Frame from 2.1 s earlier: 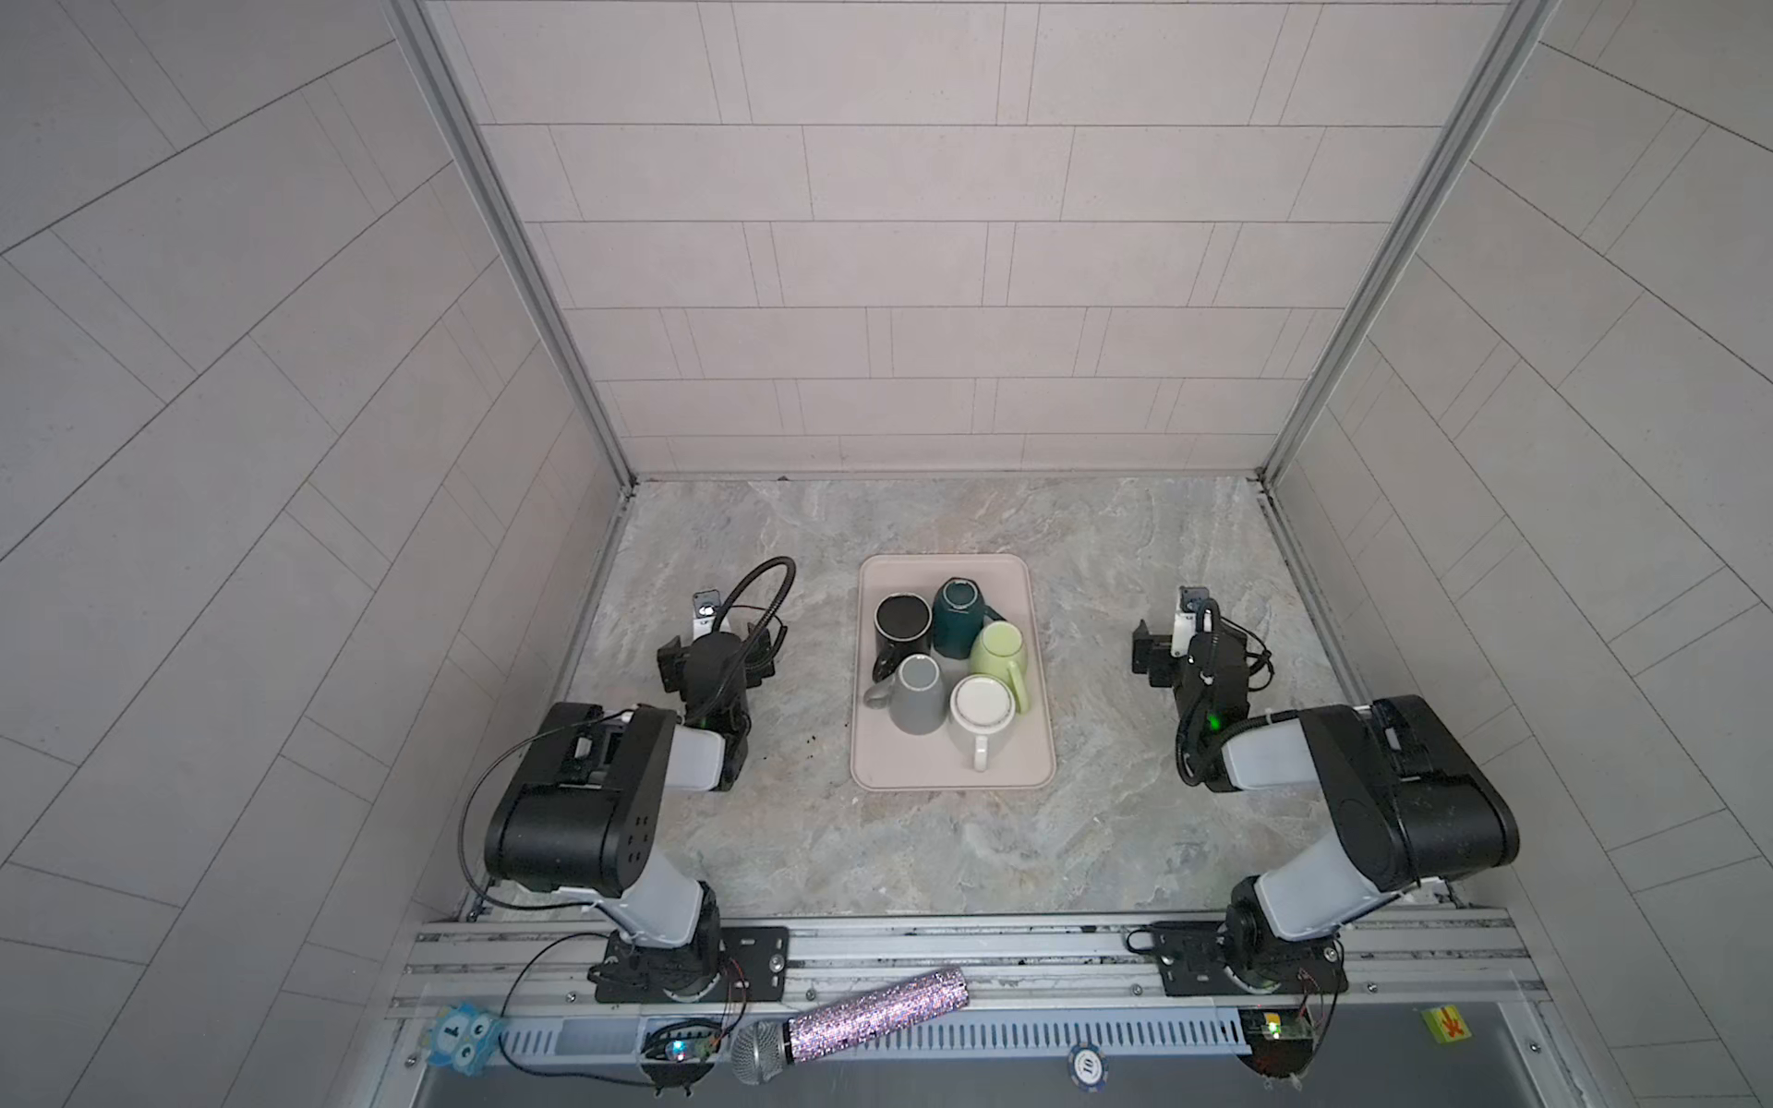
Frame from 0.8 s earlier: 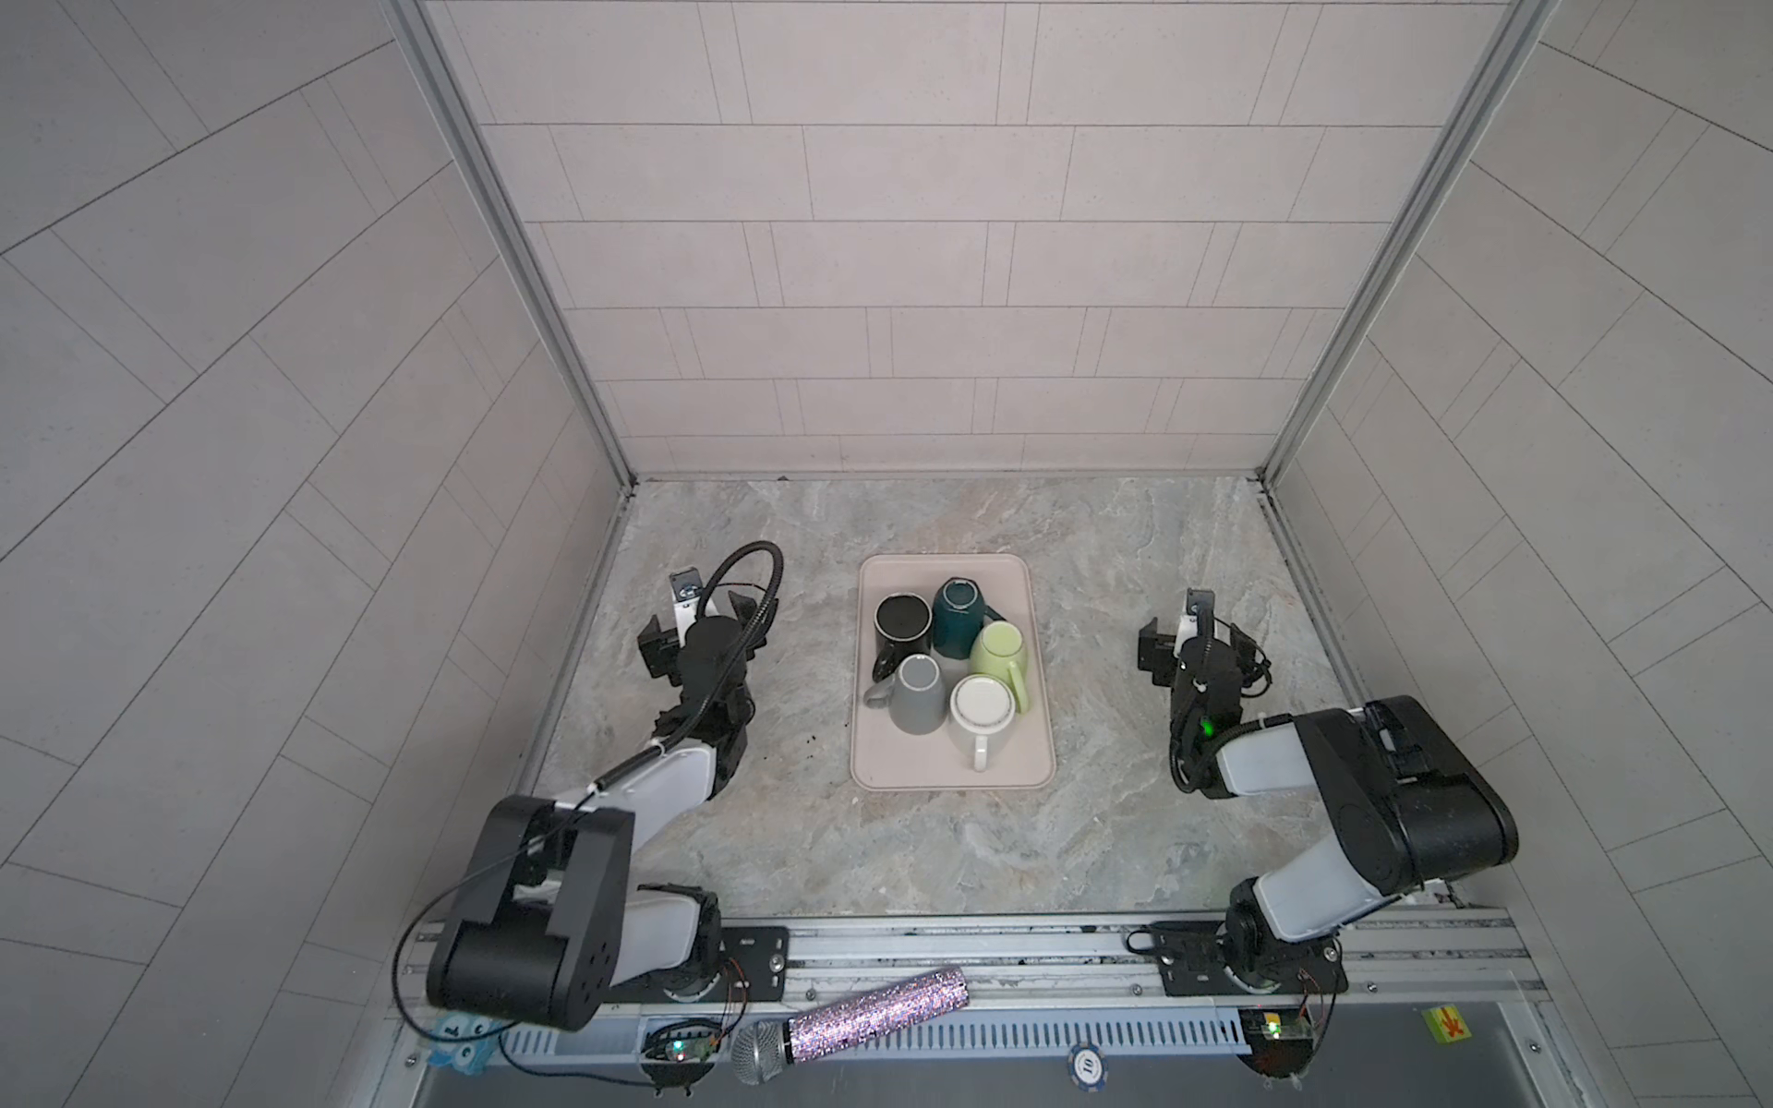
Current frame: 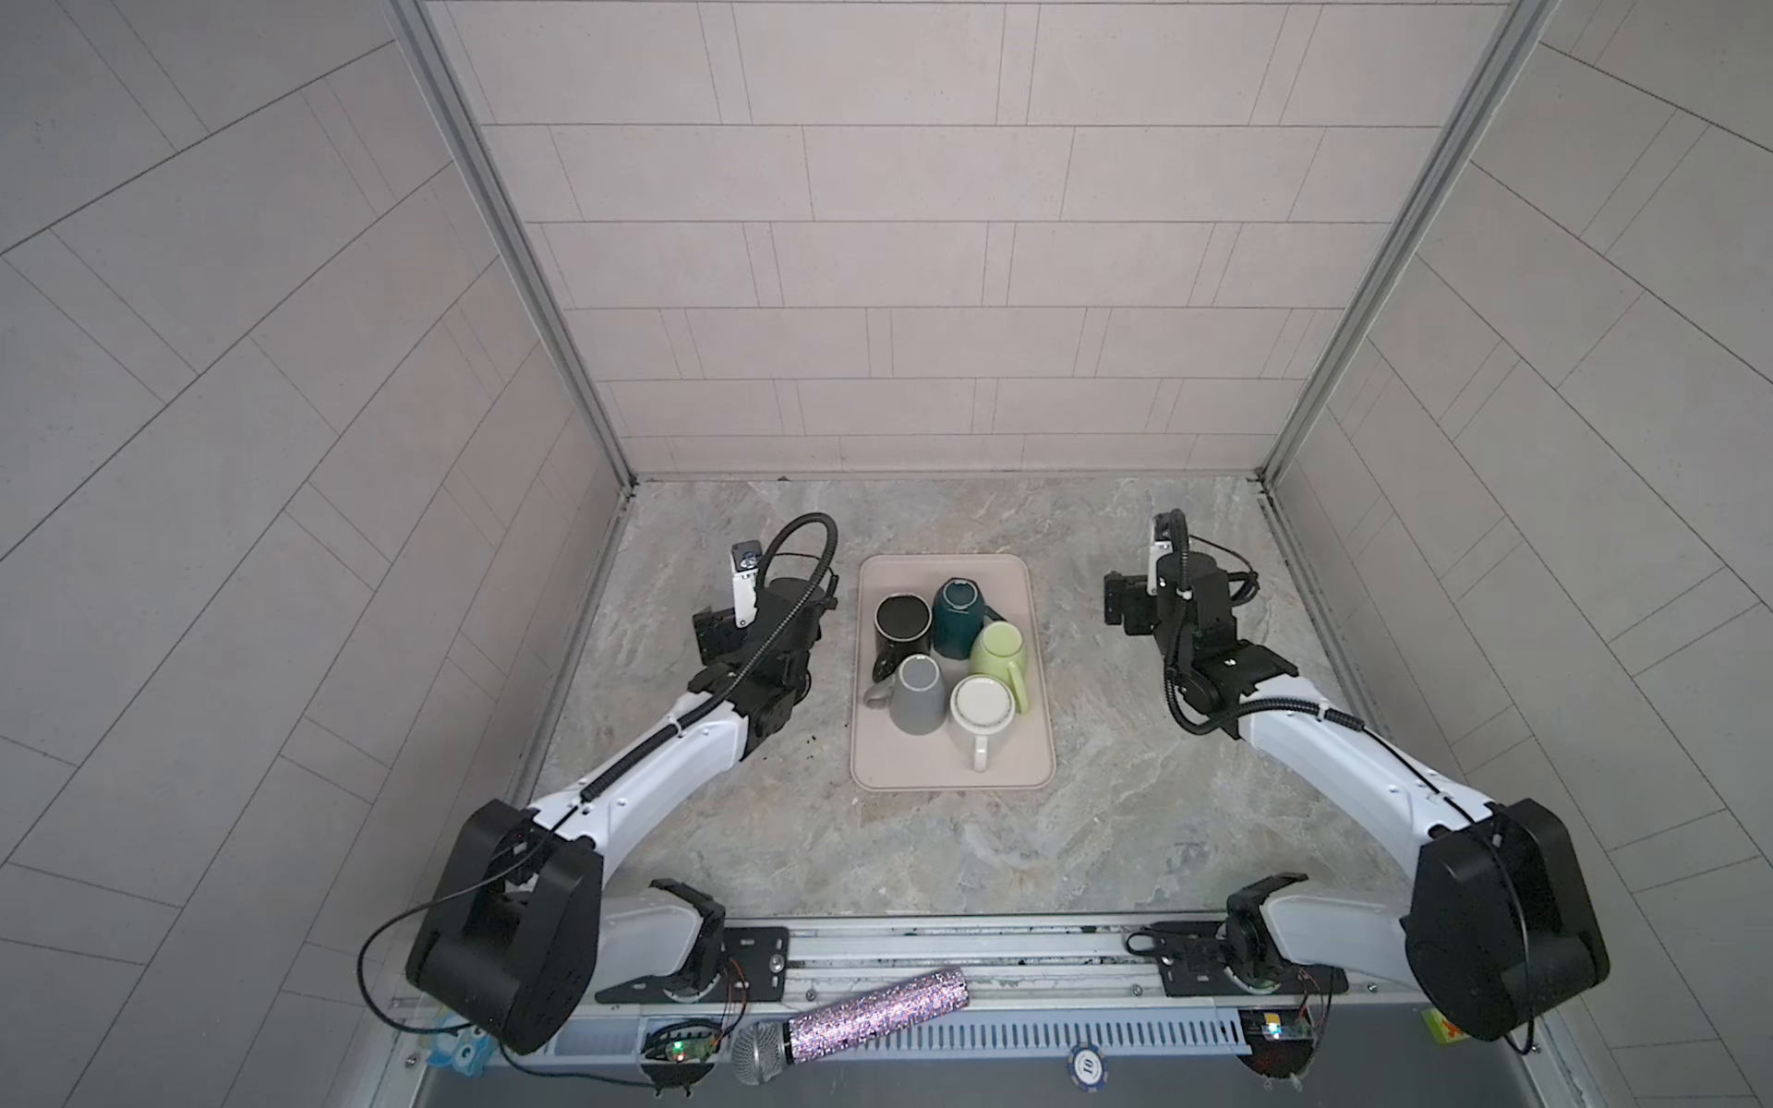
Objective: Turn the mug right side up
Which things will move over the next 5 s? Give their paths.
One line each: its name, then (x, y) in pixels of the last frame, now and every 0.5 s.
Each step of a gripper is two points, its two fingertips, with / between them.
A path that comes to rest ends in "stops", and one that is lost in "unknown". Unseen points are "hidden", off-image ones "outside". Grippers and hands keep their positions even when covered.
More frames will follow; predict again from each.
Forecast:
light green mug: (1000, 659) (1000, 659) (1000, 659) (1000, 659) (999, 655) (998, 650) (1002, 647) (1012, 624) (1018, 581) (1025, 552) (1034, 536)
left gripper: (712, 620)/(831, 582) (732, 624)/(842, 603) (753, 628)/(853, 624) (773, 632)/(864, 645) (780, 633)/(870, 648) (787, 634)/(876, 650) (793, 634)/(880, 651) (807, 636)/(886, 659) (861, 624)/(913, 658) (912, 605)/(945, 636) (946, 589)/(972, 607)
right gripper: (1111, 587)/(1219, 593) (1088, 621)/(1176, 618) (1065, 656)/(1134, 643) (1042, 690)/(1091, 668) (1028, 686)/(1065, 670) (1014, 683)/(1038, 672) (1012, 678)/(1026, 671) (1019, 658)/(1030, 652) (1021, 619)/(1032, 612) (1013, 590)/(1025, 582) (1003, 571)/(1014, 565)

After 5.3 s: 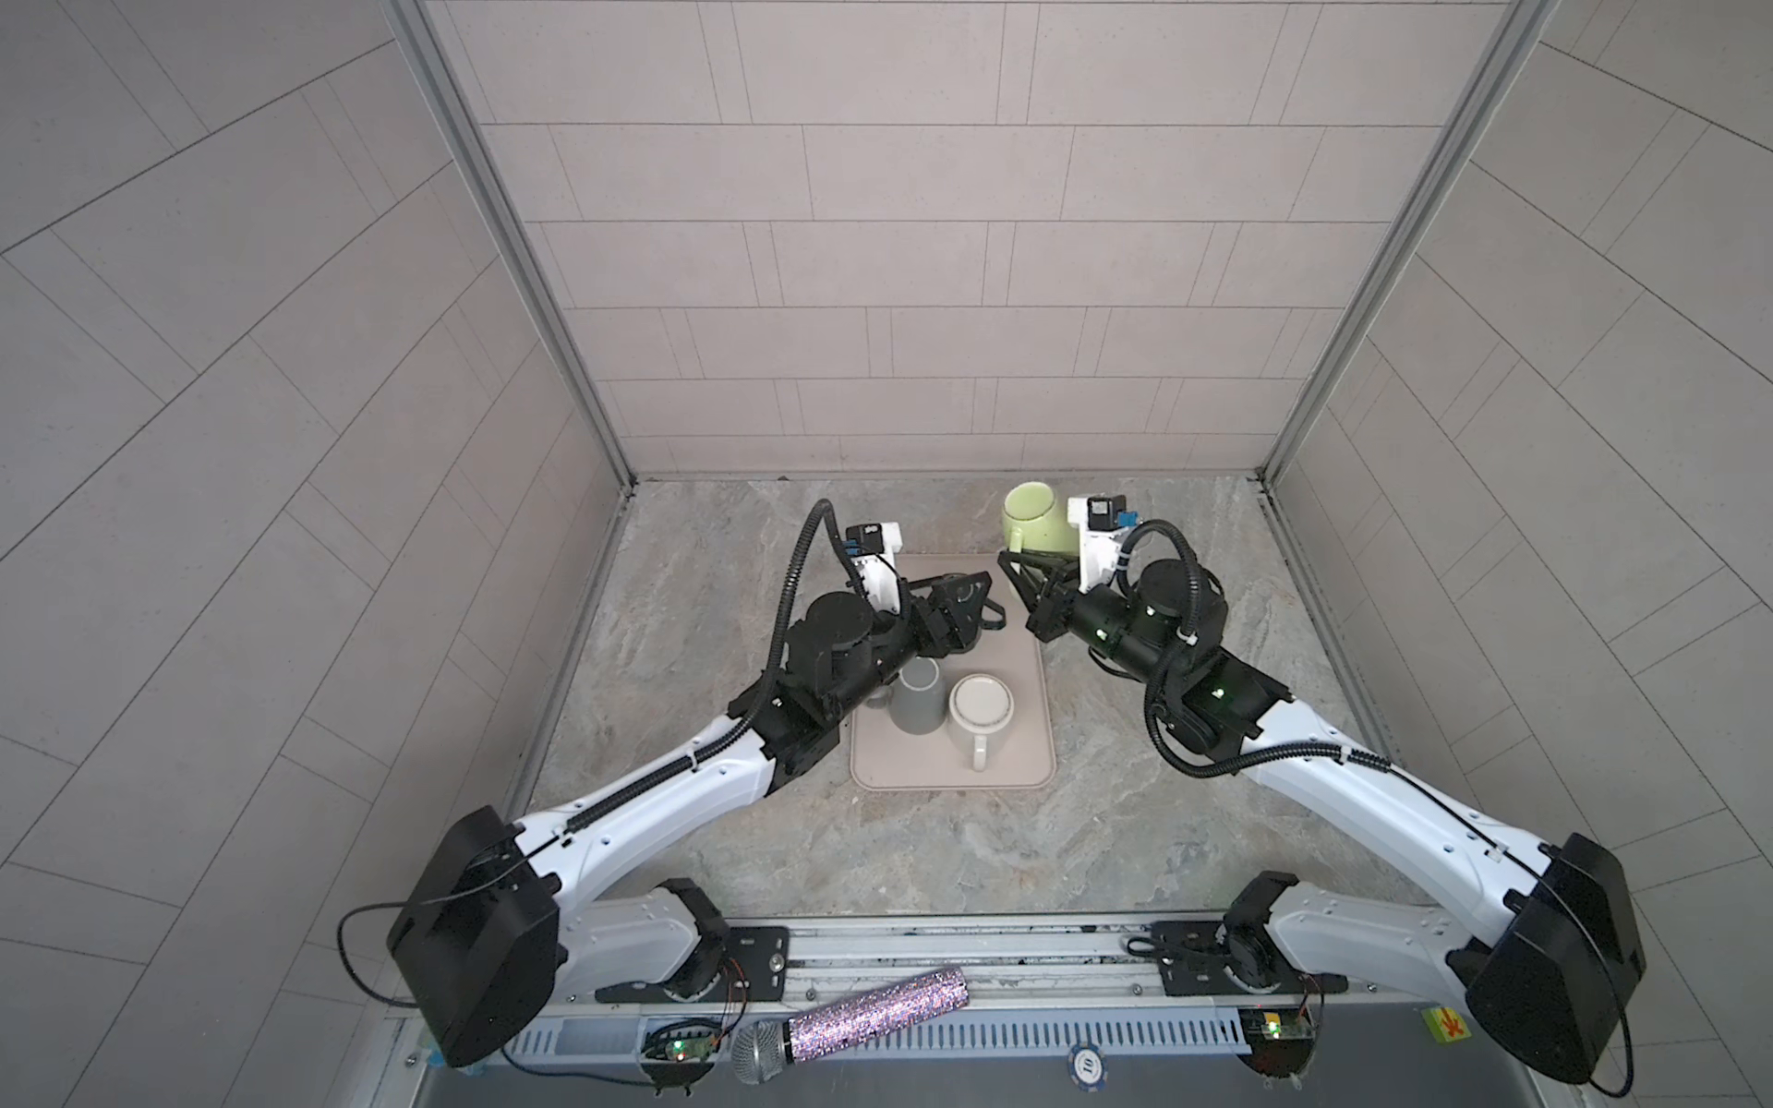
light green mug: (1039, 526) (1036, 532) (1036, 521) (1028, 535) (1026, 539) (1023, 540) (1019, 543) (1000, 554) (972, 568) (951, 558) (945, 557)
left gripper: (967, 579)/(989, 590) (967, 579)/(992, 596) (978, 601)/(1003, 626) (994, 590)/(1017, 607) (999, 586)/(1019, 603) (1002, 586)/(1018, 599) (1003, 589)/(1015, 598) (997, 595)/(1007, 603) (987, 603)/(996, 612) (973, 588)/(982, 597) (969, 588)/(977, 596)
right gripper: (997, 560)/(1008, 554) (997, 562)/(1008, 557) (997, 551)/(1006, 546) (992, 560)/(1000, 554) (990, 563)/(998, 558) (987, 565)/(996, 560) (986, 570)/(996, 561) (1005, 572)/(1017, 561) (1037, 569)/(1051, 558) (1052, 601)/(1069, 590) (1041, 623)/(1074, 601)

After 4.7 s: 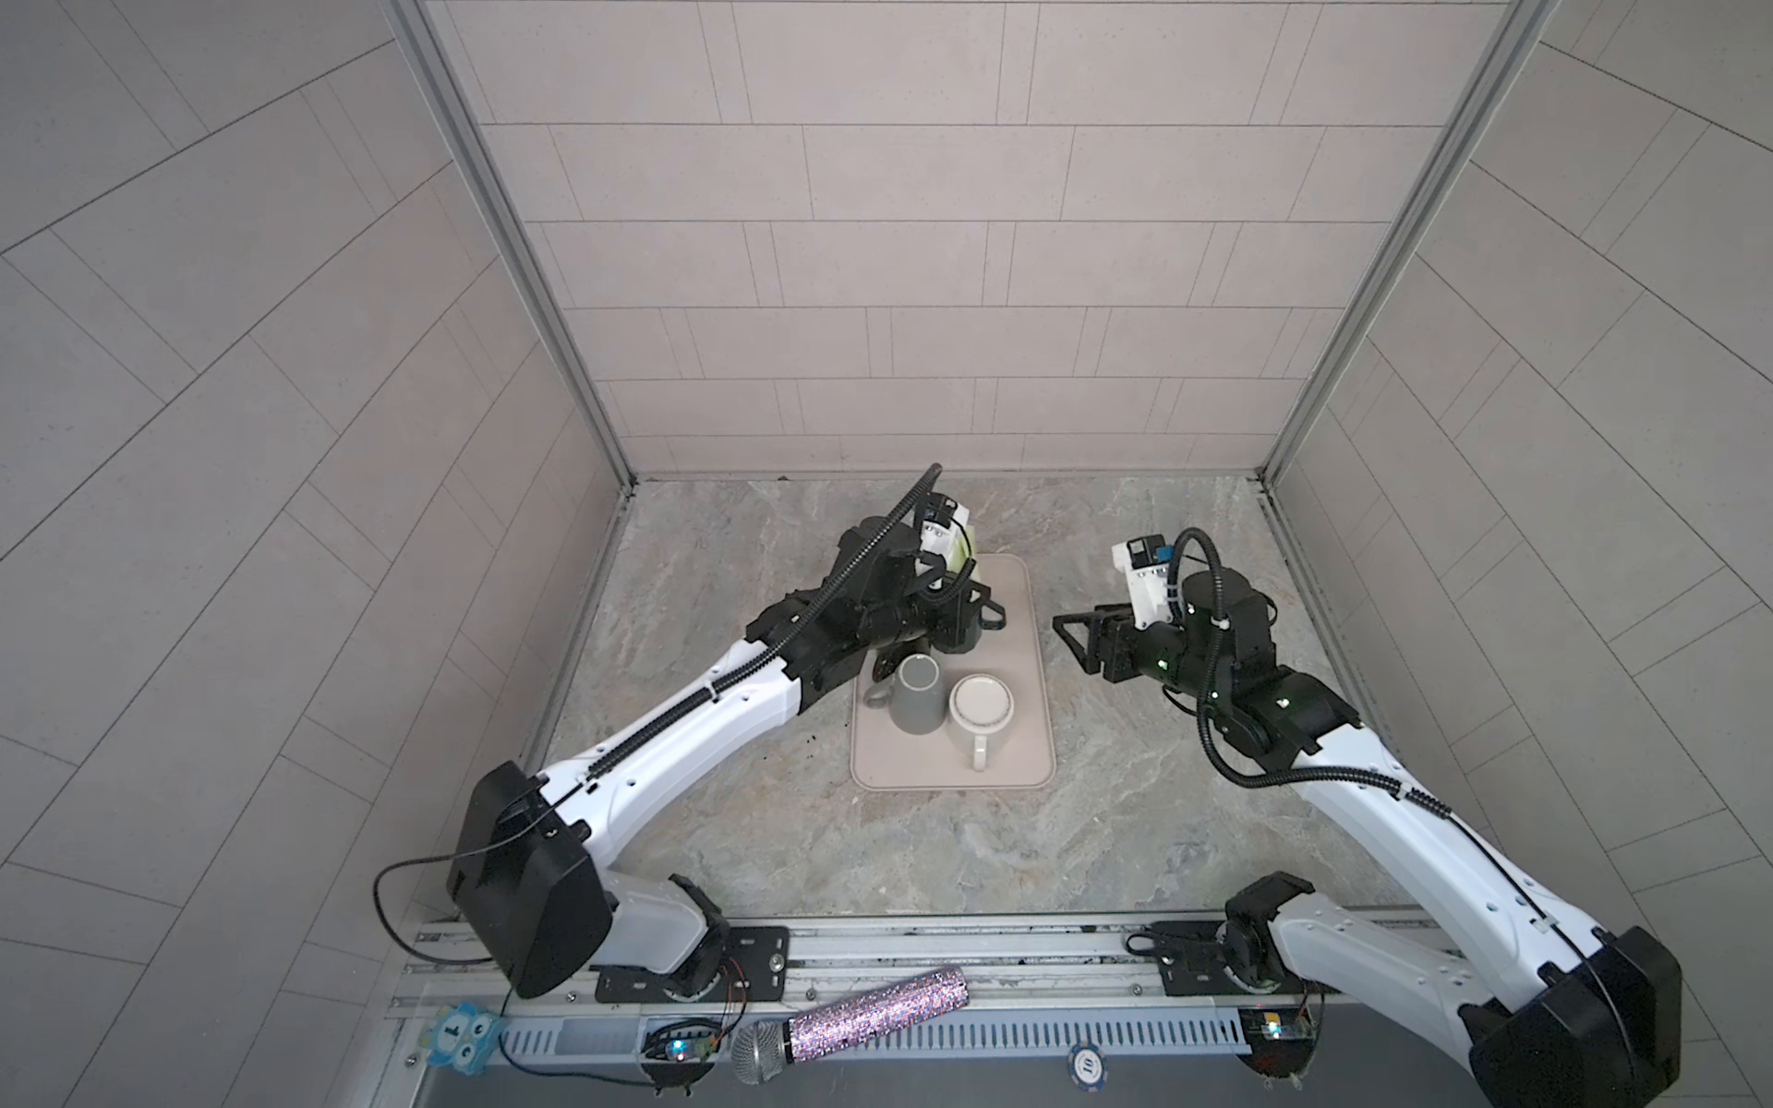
light green mug: (945, 548) (945, 562) (949, 594) (952, 601) (952, 611) (959, 606) (969, 608) stops
left gripper: (967, 576)/(975, 584) (970, 596)/(978, 604) (968, 635)/(977, 646) (972, 640)/(982, 651) (971, 651)/(980, 662) (978, 651)/(989, 662) (984, 656)/(996, 666) (989, 661)/(1000, 670) (989, 657)/(1000, 668) (976, 648)/(992, 660) (961, 637)/(982, 651)
right gripper: (1053, 623)/(1072, 612) (1033, 623)/(1075, 593) (1021, 640)/(1060, 605) (1015, 634)/(1051, 605) (1006, 604)/(1029, 591) (997, 631)/(1020, 611) (996, 642)/(1017, 616) stops

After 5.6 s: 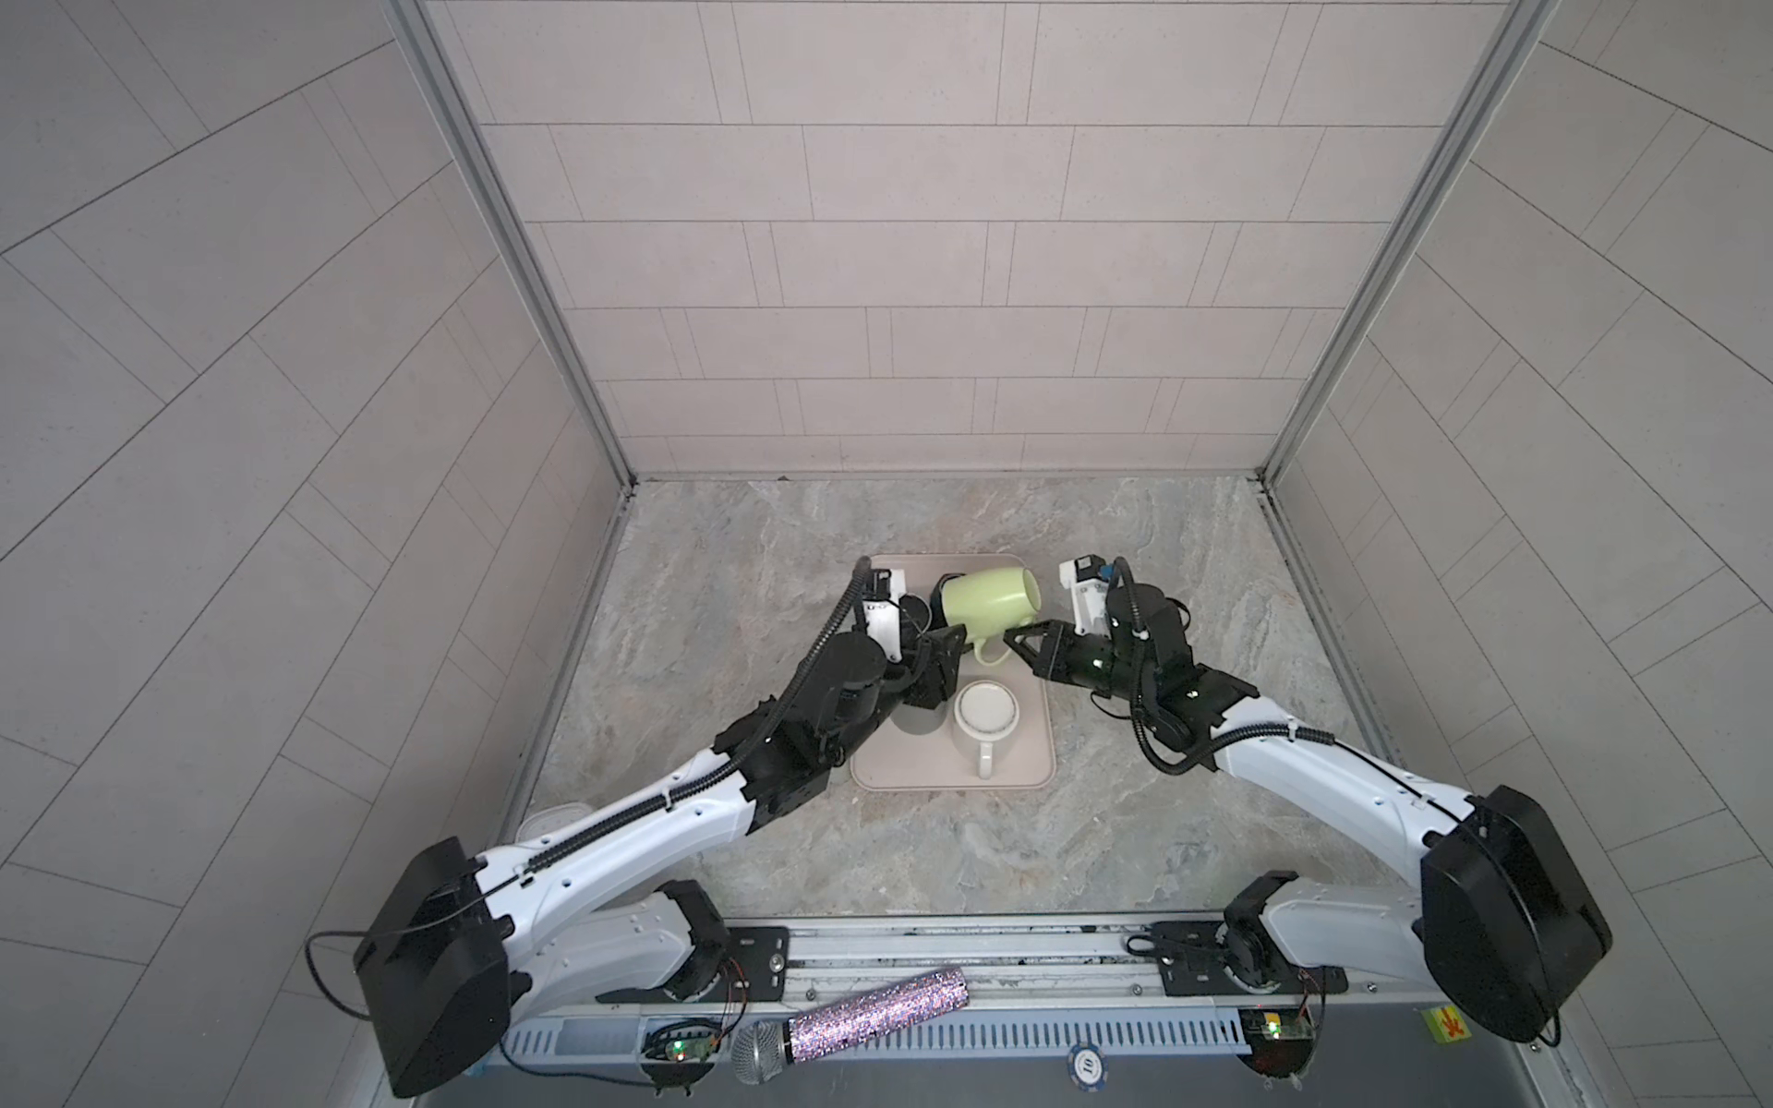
light green mug: (989, 604) (995, 582) (999, 564) (994, 562) (992, 561) (992, 560) (992, 562) (988, 573) (974, 595) (955, 577) (895, 552)
left gripper: (942, 623)/(970, 640) (948, 609)/(977, 628) (956, 596)/(987, 615) (970, 591)/(994, 608) (980, 594)/(994, 607) (983, 596)/(994, 605) (979, 598)/(989, 607) (973, 609)/(981, 618) (958, 624)/(966, 632) (939, 607)/(947, 615) (888, 585)/(898, 591)
right gripper: (1003, 640)/(1011, 632) (1007, 618)/(1016, 610) (1010, 600)/(1019, 593) (1005, 598)/(1014, 593) (1003, 595)/(1011, 590) (1001, 594)/(1011, 587) (1000, 598)/(1011, 589) (1000, 605)/(1013, 596) (1005, 604)/(1019, 596) (1034, 604)/(1065, 594) (1063, 620)/(1106, 609)

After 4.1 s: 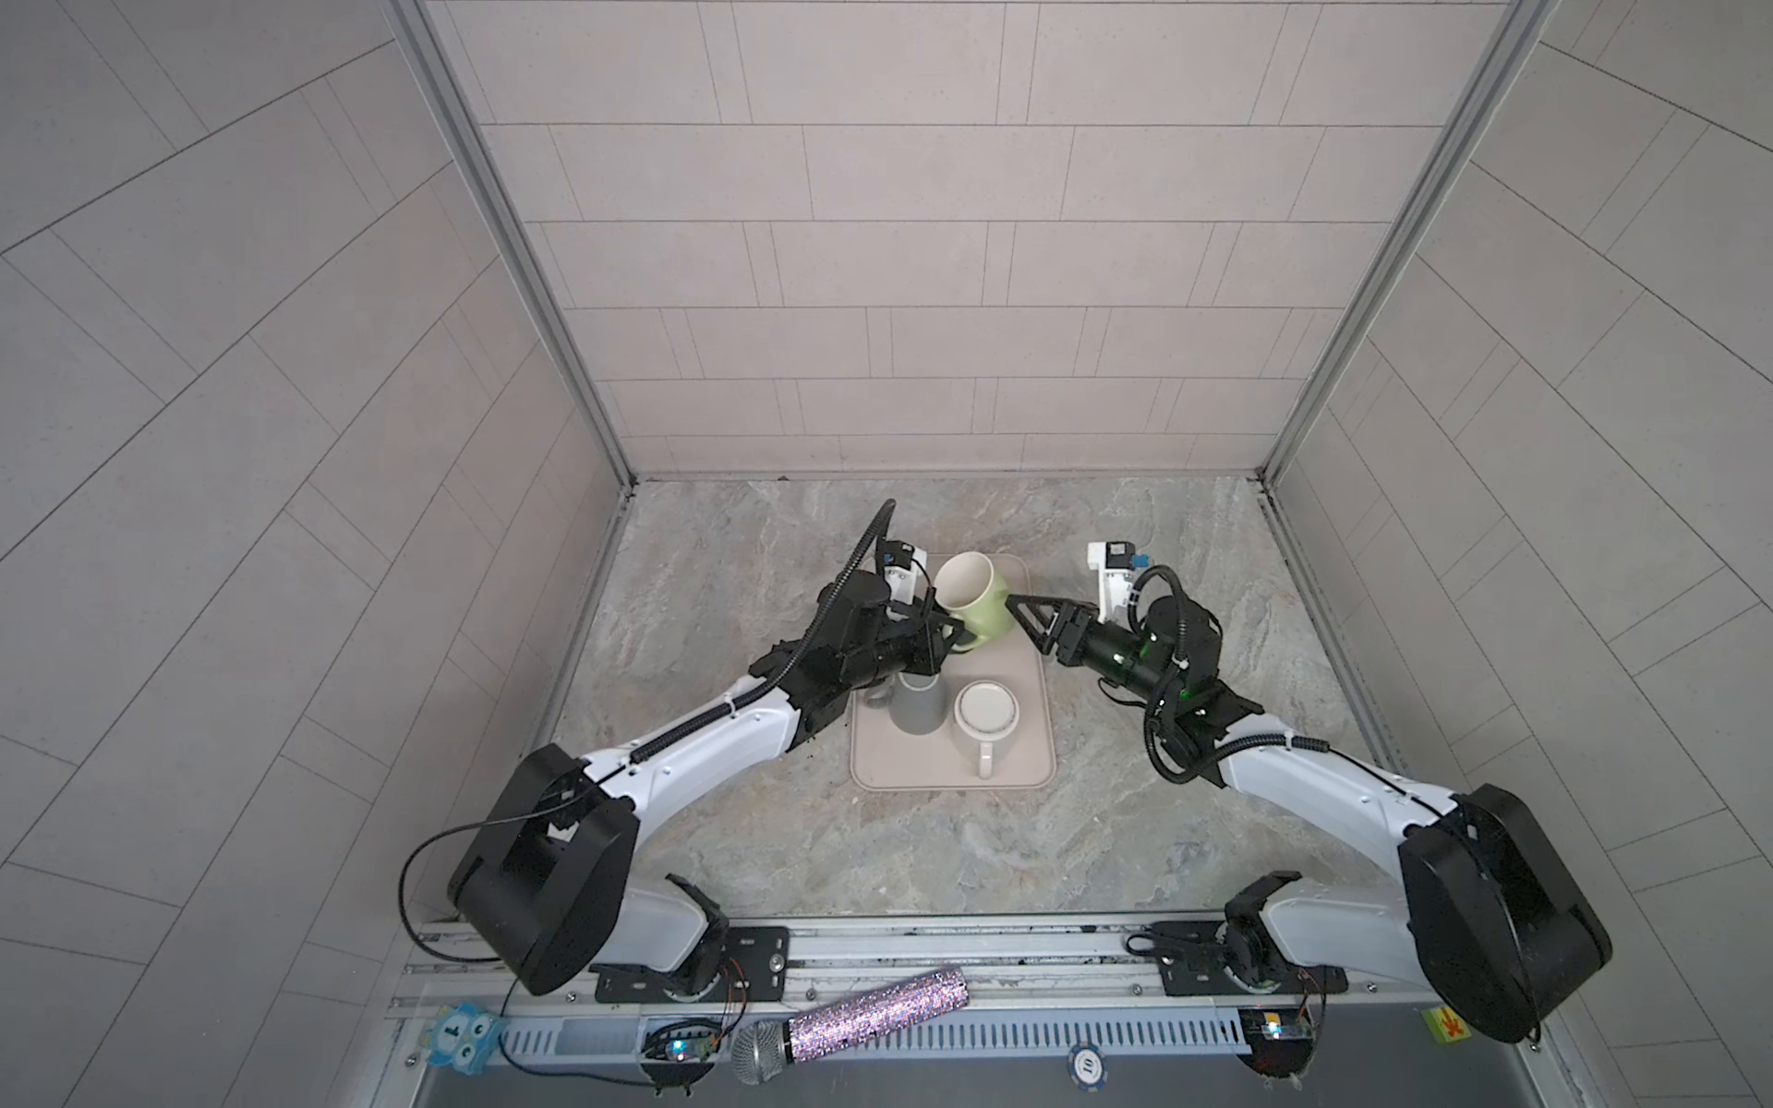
light green mug: (972, 598) (953, 574) (884, 548) hidden hidden hidden hidden hidden (776, 560) stops
left gripper: (956, 626)/(964, 634) (936, 604)/(944, 612) (878, 582)/(889, 587) (835, 577)/(846, 582) (802, 573)/(813, 579) (794, 573)/(806, 579) (779, 569)/(809, 576) (760, 561)/(815, 571) (766, 567)/(843, 585) (780, 649)/(865, 666) (786, 681)/(869, 697)
right gripper: (1006, 604)/(1019, 596) (1038, 604)/(1072, 593) (1067, 623)/(1111, 612) (1072, 645)/(1116, 634) (1074, 663)/(1119, 653) (1066, 669)/(1112, 661) (1057, 672)/(1101, 664) (1049, 669)/(1091, 660) (1039, 670)/(1078, 659) (1012, 717)/(1053, 700) (997, 751)/(1038, 731)

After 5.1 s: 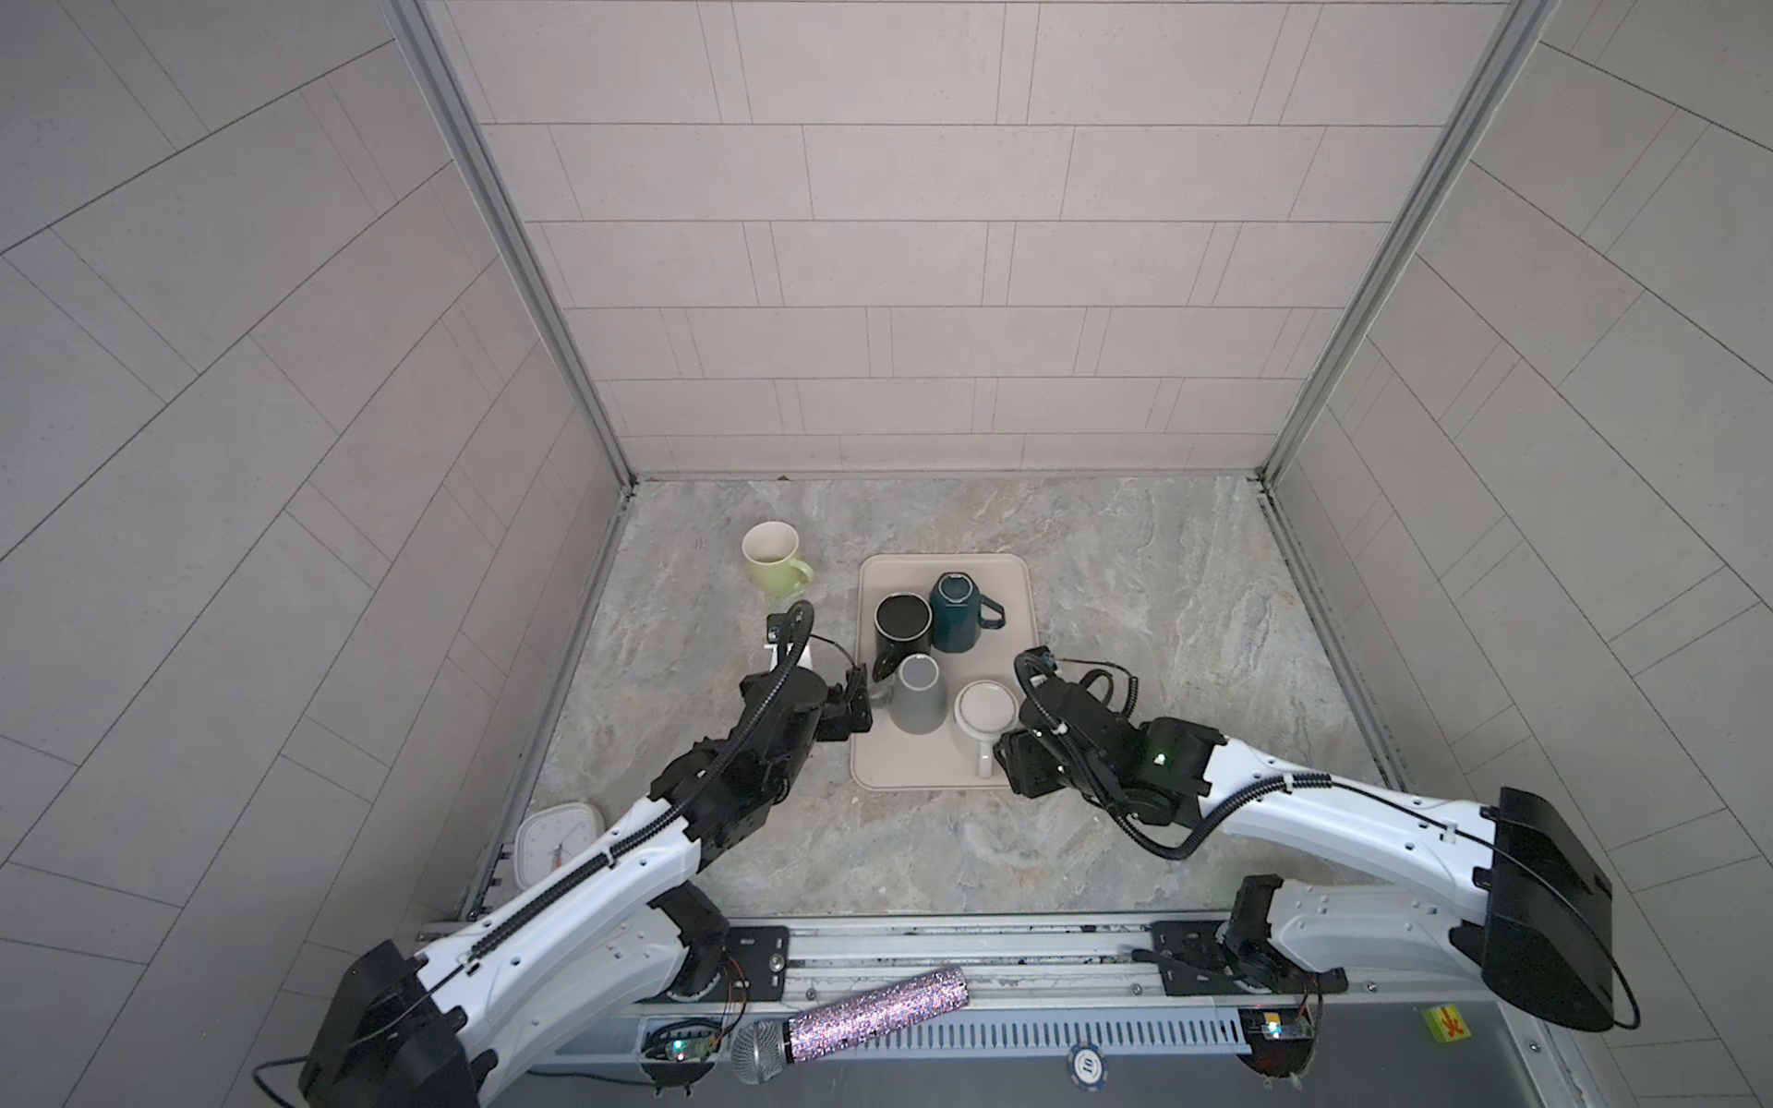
white mug: (986, 720) (986, 720) (986, 720) (989, 716) (993, 711) (996, 705) (1000, 688) (1022, 669) (1038, 636) (1052, 601) (1053, 578)
left gripper: (787, 684)/(870, 701) (790, 687)/(870, 707) (794, 689)/(872, 711) (800, 689)/(876, 711) (808, 688)/(881, 710) (815, 687)/(885, 709) (843, 677)/(904, 703) (888, 666)/(929, 696) (923, 652)/(954, 685) (961, 630)/(989, 666) (995, 616)/(1023, 660)
right gripper: (994, 756)/(1036, 737) (975, 762)/(1010, 751) (977, 762)/(998, 755) (983, 757)/(998, 752) (989, 751)/(1002, 747) (996, 744)/(1007, 741) (1005, 729)/(1017, 726) (1024, 711)/(1035, 705) (1035, 681)/(1046, 675) (1041, 645)/(1052, 639) (1042, 619)/(1053, 614)

